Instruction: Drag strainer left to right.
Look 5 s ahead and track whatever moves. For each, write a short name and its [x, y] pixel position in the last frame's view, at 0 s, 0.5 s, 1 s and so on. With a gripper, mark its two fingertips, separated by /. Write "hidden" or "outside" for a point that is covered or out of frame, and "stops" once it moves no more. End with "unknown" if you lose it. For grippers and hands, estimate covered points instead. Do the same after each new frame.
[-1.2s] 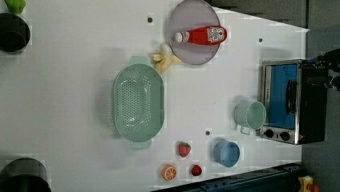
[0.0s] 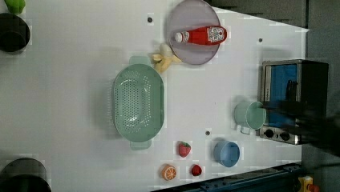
green strainer: [138, 103] [138, 103] [138, 103] [138, 103] [144, 104] [158, 104] [177, 103] [196, 100] [211, 101] [224, 103] [233, 106]
black robot gripper: [259, 107]/[276, 127] [200, 101]/[215, 124] [153, 94]/[164, 120] [145, 95]/[151, 121] [149, 95]/[155, 120] [164, 93]/[168, 117] [182, 92]/[184, 116] [200, 90]/[201, 113] [214, 91]/[215, 113] [224, 94]/[225, 115] [240, 98]/[242, 119]

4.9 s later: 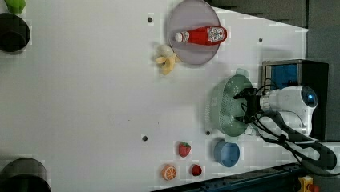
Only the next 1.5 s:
black robot gripper: [233, 98]/[234, 118] [263, 98]/[268, 120] [293, 98]/[302, 121] [319, 99]/[332, 123]

